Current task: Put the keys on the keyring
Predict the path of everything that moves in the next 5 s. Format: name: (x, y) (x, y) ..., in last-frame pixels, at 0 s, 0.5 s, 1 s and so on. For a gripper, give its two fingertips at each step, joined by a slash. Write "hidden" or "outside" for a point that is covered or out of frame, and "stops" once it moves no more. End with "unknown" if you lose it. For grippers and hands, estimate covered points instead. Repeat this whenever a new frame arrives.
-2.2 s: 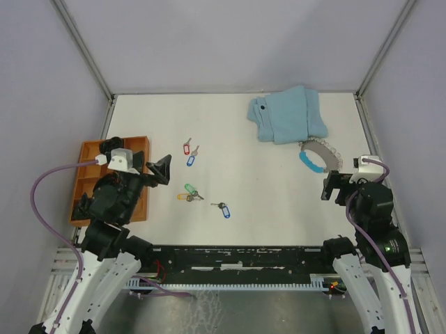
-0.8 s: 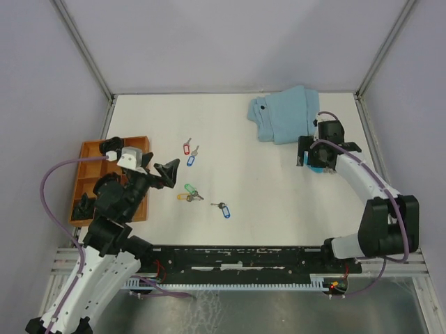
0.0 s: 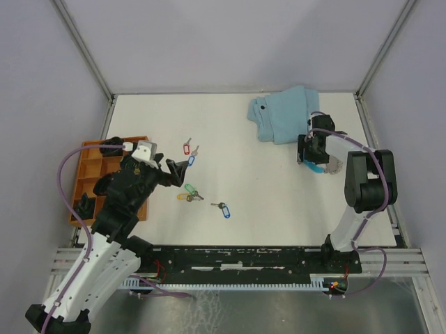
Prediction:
large keyring with blue handle: (320, 156) (309, 169) (286, 186) (277, 192) (277, 192) (277, 192) (277, 192) (276, 192) (276, 190) (273, 189) (270, 189)
robot's left gripper: (165, 154)/(187, 161) (164, 154)/(186, 161) (166, 155)/(188, 164) (175, 155)/(196, 164) (204, 168)/(219, 172) (224, 186)/(237, 188) (228, 188)/(240, 190) (228, 188)/(240, 191) (229, 187)/(241, 189) (243, 179)/(253, 182) (250, 175)/(258, 177)
robot's right gripper: (300, 162)/(316, 163) (291, 172)/(304, 171) (261, 191)/(273, 188) (262, 178)/(278, 173) (276, 180)/(288, 178) (270, 177)/(280, 176) (263, 171)/(269, 171) (265, 172)/(267, 171) (266, 165)/(266, 165) (262, 164)/(262, 164) (259, 166)/(259, 166)

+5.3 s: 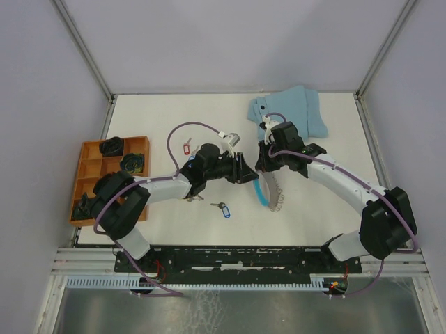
large keyring with blue handle: (268, 189) (266, 186) (263, 183) (261, 183) (258, 183) (255, 185) (256, 180) (256, 177) hidden hidden hidden
robot's left gripper: (253, 174)/(258, 176) (256, 177)/(256, 177) (256, 172)/(256, 172) (253, 173)/(253, 173) (253, 174)/(253, 174) (249, 178)/(250, 180) (243, 162)/(248, 168) (240, 166)/(246, 166) (233, 166)/(239, 164) (228, 177)/(233, 173) (227, 174)/(232, 170)
robot's right gripper: (257, 167)/(257, 167) (256, 167)/(256, 167) (260, 162)/(268, 159) (267, 163)/(279, 156) (263, 172)/(269, 167) (264, 179)/(264, 179) (268, 171)/(268, 171) (267, 169)/(267, 169) (252, 174)/(252, 174) (248, 175)/(248, 175) (246, 176)/(246, 176)

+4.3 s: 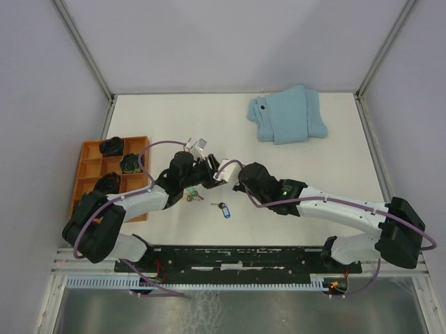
robot's left gripper: (230, 179)/(236, 176) (227, 173)/(232, 170) (227, 172)/(232, 168) (225, 167)/(233, 163) (214, 156)/(223, 152) (227, 158)/(235, 154) (235, 165)/(240, 163) (232, 165)/(237, 164) (230, 163)/(237, 162) (234, 170)/(238, 170) (233, 171)/(235, 171)

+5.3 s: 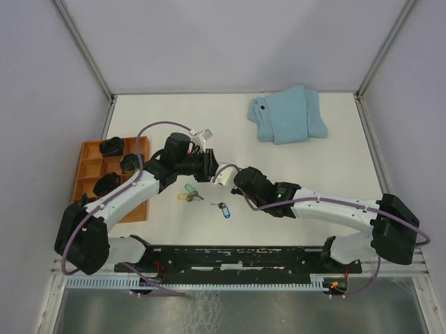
large keyring with blue handle: hidden hidden (229, 173) (228, 173) (229, 173) (230, 173) (232, 172) (235, 176) (235, 170) (242, 176) (240, 178)
robot's left gripper: (226, 179)/(229, 179) (225, 172)/(229, 171) (227, 170)/(229, 169) (225, 170)/(226, 169) (227, 171)/(228, 170) (230, 173)/(230, 173) (232, 171)/(232, 171) (235, 161)/(235, 161) (245, 168)/(245, 168) (243, 178)/(243, 178) (240, 179)/(240, 179)
robot's right gripper: (248, 177)/(248, 177) (248, 177)/(248, 177) (245, 177)/(245, 177) (244, 178)/(244, 178) (245, 179)/(245, 179) (245, 180)/(245, 180) (245, 188)/(250, 183) (255, 186)/(270, 174) (257, 183)/(272, 170) (255, 188)/(264, 177) (248, 187)/(251, 180)

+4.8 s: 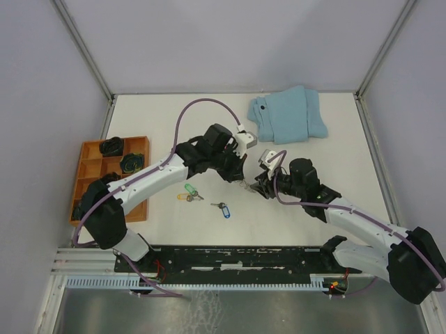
robot's left gripper: (243, 178)/(243, 178) (239, 182)/(239, 182) (240, 183)/(240, 183) (238, 183)/(238, 183) (238, 184)/(238, 184) (239, 183)/(239, 184) (224, 176)/(234, 183) (229, 182)/(236, 185) (233, 181)/(239, 184) (242, 183)/(243, 185) (238, 183)/(239, 185)
robot's right gripper: (251, 185)/(255, 178) (245, 188)/(248, 181) (242, 185)/(243, 179) (238, 184)/(239, 182) (238, 186)/(238, 184) (238, 184)/(238, 184) (240, 179)/(240, 179) (241, 175)/(241, 175) stops

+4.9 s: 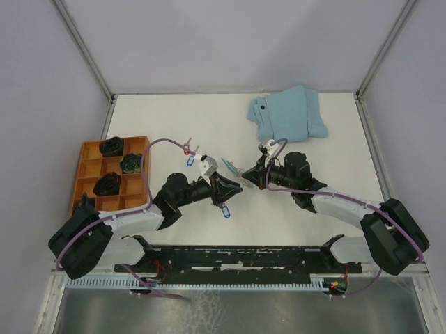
robot's left gripper: (240, 184)/(242, 187) (230, 176)/(232, 178) (235, 174)/(238, 178) (236, 173)/(237, 175) (237, 173)/(238, 174) (236, 173)/(237, 175) (236, 174)/(237, 175) (236, 176)/(236, 176) (236, 166)/(236, 166) (232, 166)/(232, 166) (232, 170)/(232, 170)
robot's right gripper: (243, 174)/(243, 174) (243, 174)/(243, 174) (241, 172)/(241, 172) (239, 174)/(239, 174) (237, 176)/(237, 176) (238, 175)/(238, 175) (238, 175)/(238, 175) (239, 177)/(239, 176) (244, 176)/(251, 166) (243, 180)/(246, 166) (238, 174)/(238, 164)

